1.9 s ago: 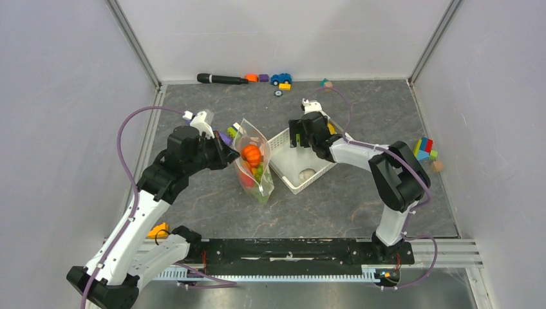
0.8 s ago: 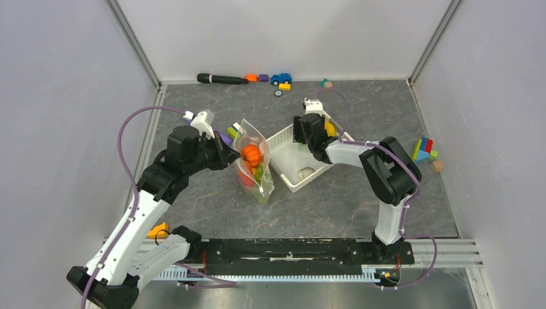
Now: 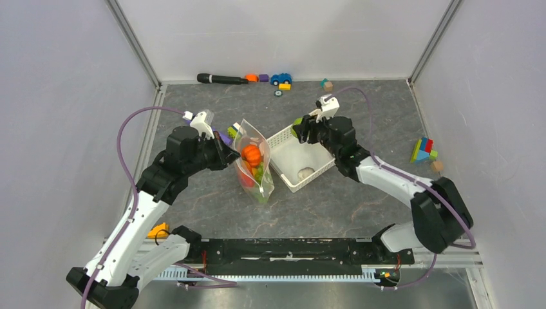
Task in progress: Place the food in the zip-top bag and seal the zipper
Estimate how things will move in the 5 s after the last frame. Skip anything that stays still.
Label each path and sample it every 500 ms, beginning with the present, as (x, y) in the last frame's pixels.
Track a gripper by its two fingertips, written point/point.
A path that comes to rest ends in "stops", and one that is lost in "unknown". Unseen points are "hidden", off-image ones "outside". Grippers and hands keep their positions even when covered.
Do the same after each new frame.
bumpy green toy fruit: (299, 128) (275, 140) (254, 155) (255, 158) (257, 167) stops
robot's right gripper: (294, 126)/(308, 122) (273, 146)/(278, 129) (252, 161)/(254, 144) (251, 164)/(257, 144) (251, 168)/(257, 142) (258, 154)/(268, 128) (293, 124)/(314, 112) (310, 134)/(332, 127) (314, 139)/(335, 130) (318, 141)/(339, 131) (323, 146)/(344, 138)

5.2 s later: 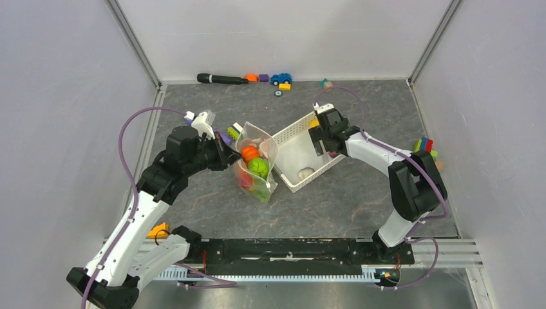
purple toy onion: (335, 151) (332, 152) (329, 154) (326, 155) (321, 150) (310, 141) (274, 138) (255, 152) (258, 171) (258, 175) (258, 178)
robot's right gripper: (323, 148)/(345, 140) (320, 150)/(341, 143) (312, 154)/(332, 145) (318, 155)/(335, 147) (318, 150)/(334, 143) (297, 136)/(312, 126) (261, 148)/(267, 127) (245, 159)/(250, 139) (247, 164)/(253, 137) (247, 162)/(252, 134) (275, 122)/(289, 100)

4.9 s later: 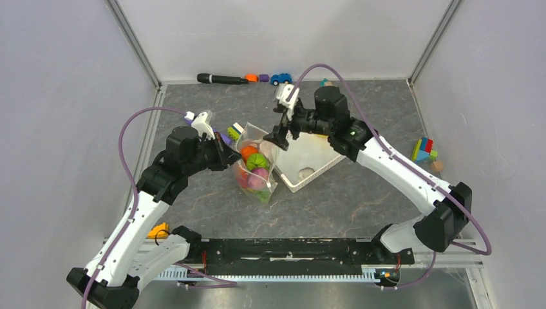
yellow toy mango: (322, 128) (322, 128) (322, 128) (322, 128) hidden hidden hidden hidden hidden hidden (304, 132)
robot's right gripper: (264, 136)/(274, 110) (297, 117)/(317, 103) (317, 139)/(324, 117) (324, 140)/(331, 119) (323, 139)/(330, 118) (320, 139)/(326, 117) (324, 144)/(329, 123) (323, 145)/(327, 129) (319, 137)/(323, 127) (321, 140)/(326, 131) (311, 142)/(317, 133)

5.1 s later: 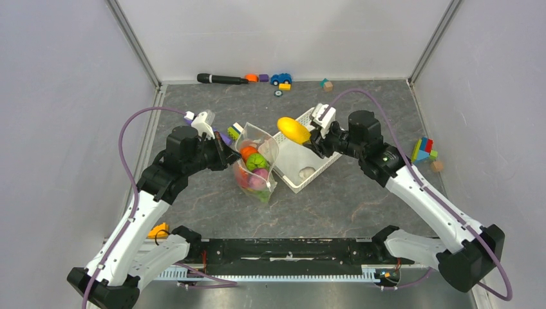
clear zip-top bag: (255, 164) (255, 164) (255, 164) (255, 165) (255, 166) (256, 166) (257, 166) (276, 175) (293, 172) (298, 167) (299, 166)
white perforated basket: (310, 150) (310, 150) (310, 150) (310, 150) (310, 150) (310, 150) (310, 150) (319, 146) (337, 141) (343, 140) (343, 140)
bumpy green toy fruit: (258, 163) (258, 163) (258, 163) (257, 163) (256, 163) (256, 164) (257, 164) hidden hidden (305, 169) (305, 169)
purple toy onion: (258, 178) (258, 178) (258, 178) (258, 178) (260, 178) (260, 178) (262, 177) (276, 184) (289, 183) (294, 180) (295, 179)
yellow toy mango: (294, 131) (260, 147) (259, 142) (255, 142) (258, 152) (259, 157) (260, 156) (285, 163) (305, 166) (302, 159) (299, 155)
robot's left gripper: (241, 155)/(241, 155) (241, 155)/(241, 155) (241, 156)/(241, 156) (241, 155)/(241, 155) (242, 156)/(242, 156) (243, 157)/(243, 157) (247, 158)/(247, 158) (266, 159)/(266, 159) (297, 146)/(297, 146) (275, 158)/(292, 167) (278, 188)/(292, 206)
robot's right gripper: (304, 143)/(309, 133) (271, 156)/(275, 146) (269, 151)/(274, 142) (265, 155)/(270, 144) (260, 165)/(269, 142) (272, 140)/(289, 117) (265, 139)/(274, 130) (298, 150)/(298, 150) (323, 156)/(323, 156) (319, 151)/(319, 151) (318, 151)/(318, 151)

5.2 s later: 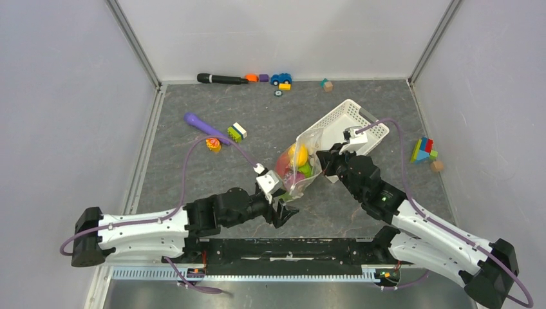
clear zip-top bag: (299, 166) (298, 166) (297, 166) (295, 167) (291, 171) (291, 174) (289, 176) (288, 177) (286, 179) stops
purple toy onion: (295, 179) (296, 181) (295, 181) (292, 180) (286, 182) (285, 183) (284, 185) (282, 185) (279, 184) (276, 184) (274, 184)
yellow toy mango: (299, 155) (299, 156) (299, 156) (299, 156) (298, 161) (299, 163) (300, 163) (299, 164) (297, 164) stops
robot's left gripper: (286, 191)/(299, 208) (289, 188)/(299, 200) (295, 192)/(298, 195) (291, 193)/(291, 193) (275, 192)/(275, 192) (274, 196)/(274, 196) (275, 197)/(275, 197) (275, 196)/(275, 196) (274, 196)/(274, 196) (270, 194)/(270, 194) (266, 192)/(266, 192)
robot's right gripper: (318, 151)/(318, 151) (317, 153)/(317, 153) (315, 154)/(316, 154) (309, 158)/(318, 154) (296, 181)/(304, 151) (287, 202)/(277, 177) (281, 206)/(272, 188) (275, 202)/(270, 192) (272, 196)/(271, 194) (270, 192)/(269, 191) (270, 189)/(269, 188)

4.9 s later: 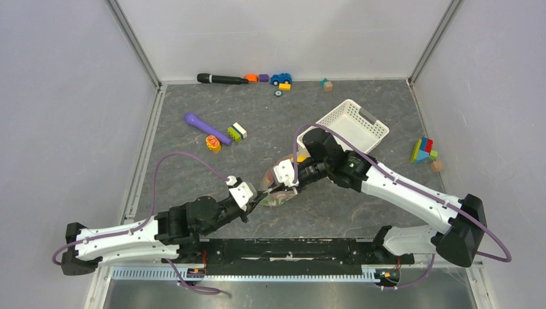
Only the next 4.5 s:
clear zip-top bag: (283, 180) (281, 180) (280, 180) (277, 180) (273, 178) (267, 178) (262, 180) (259, 178) stops
bumpy green toy fruit: hidden hidden hidden (286, 185) (283, 184) (276, 184) (271, 186) (268, 185) stops
purple toy onion: (275, 184) (273, 184) (271, 184) (269, 183) (264, 180) (256, 180) (250, 180) (246, 178) stops
yellow toy mango: (295, 166) (293, 166) (291, 167) (289, 168) (285, 169) (280, 171) (274, 172) (271, 170) stops
robot's left gripper: (267, 192)/(267, 192) (263, 190)/(263, 190) (257, 186)/(257, 186) (253, 180)/(253, 180) (247, 172)/(247, 172) (236, 169)/(236, 169) (231, 168)/(231, 168) (227, 169)/(227, 169) stops
robot's right gripper: (270, 190)/(269, 189) (270, 186)/(270, 184) (271, 182)/(270, 180) (272, 176)/(272, 174) (274, 169)/(274, 167) (278, 166)/(279, 164) (282, 162)/(282, 160) (291, 156)/(291, 155) (298, 153)/(298, 151) (298, 154)/(299, 153)

